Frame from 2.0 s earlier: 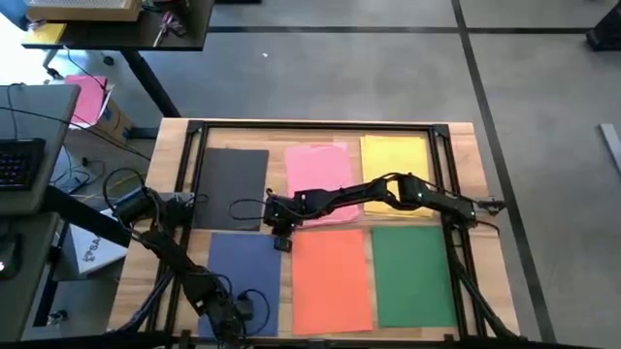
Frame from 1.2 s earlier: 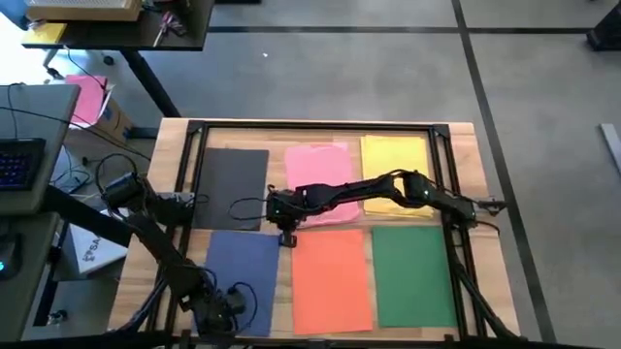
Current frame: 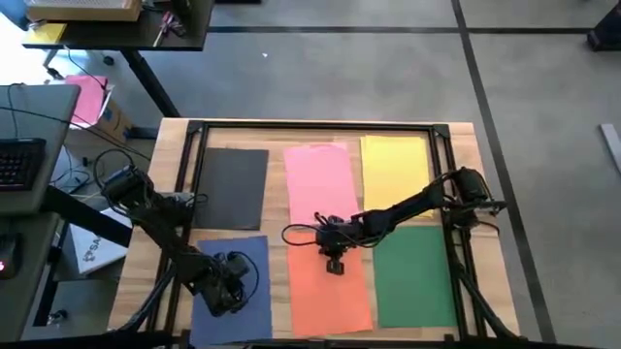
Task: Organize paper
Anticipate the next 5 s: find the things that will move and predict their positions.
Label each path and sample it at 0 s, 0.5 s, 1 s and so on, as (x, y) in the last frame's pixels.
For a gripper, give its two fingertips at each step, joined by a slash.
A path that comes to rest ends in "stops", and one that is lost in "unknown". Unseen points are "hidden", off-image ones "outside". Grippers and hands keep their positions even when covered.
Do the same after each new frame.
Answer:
black paper stack: (231, 189) (231, 189) (231, 189) (236, 188) (247, 185) (248, 186) (248, 186) (248, 186) (249, 185) (258, 182) (258, 182)
left gripper: (233, 301)/(237, 298) (234, 295)/(238, 292) (247, 252)/(250, 249) (255, 217)/(257, 213) (261, 205)/(263, 201) (262, 205)/(264, 202) (262, 206)/(264, 202) (263, 205)/(265, 201) (263, 203)/(265, 199) (270, 199)/(272, 195) (271, 199)/(273, 195)
right gripper: (322, 253)/(321, 249) (319, 253)/(318, 249) (314, 253)/(313, 249) (309, 249)/(308, 246) (307, 246)/(306, 243) (317, 206)/(316, 203) (324, 199)/(323, 195) stops

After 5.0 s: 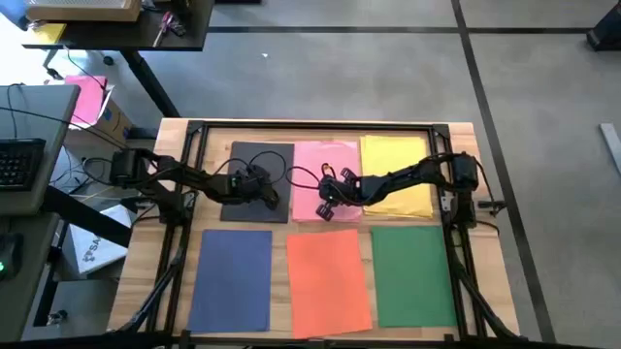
left gripper: (271, 199)/(273, 195) (287, 195)/(288, 192) (302, 192)/(304, 189) (318, 189)/(319, 186) (339, 190)/(340, 187) (356, 191)/(357, 187) (358, 193)/(359, 189) (359, 194)/(360, 191) (360, 198)/(361, 194) (359, 204)/(360, 200) (346, 200)/(348, 197)
right gripper: (328, 200)/(327, 196) (352, 194)/(351, 190) (376, 187)/(376, 184) (400, 181)/(400, 177) (400, 179)/(400, 175) (400, 177)/(400, 174) (399, 177)/(399, 174) (400, 178)/(400, 174) (400, 178)/(400, 174) (398, 179)/(398, 175) (390, 180)/(390, 176)

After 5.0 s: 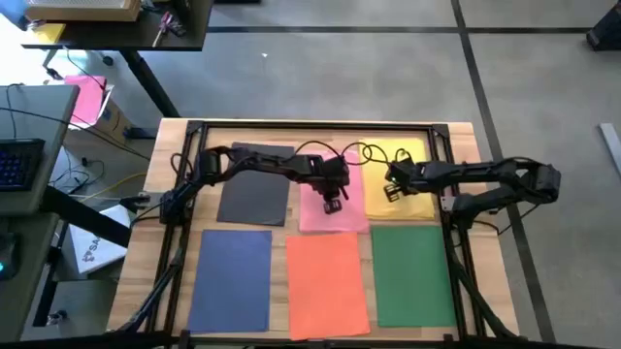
pink paper stack: (333, 190) (329, 185) (325, 182) stops
left gripper: (346, 200)/(348, 197) (343, 196)/(345, 193) (340, 193)/(342, 191) (321, 195)/(323, 192) (283, 199)/(284, 196) (252, 190)/(252, 188) (242, 192)/(242, 190) (244, 195)/(244, 192) (245, 197)/(245, 195) stops
right gripper: (390, 180)/(390, 176) (391, 182)/(391, 178) (397, 184)/(397, 180) (393, 195)/(393, 191) (384, 211)/(384, 208) (399, 203)/(399, 200) (395, 206)/(395, 203) stops

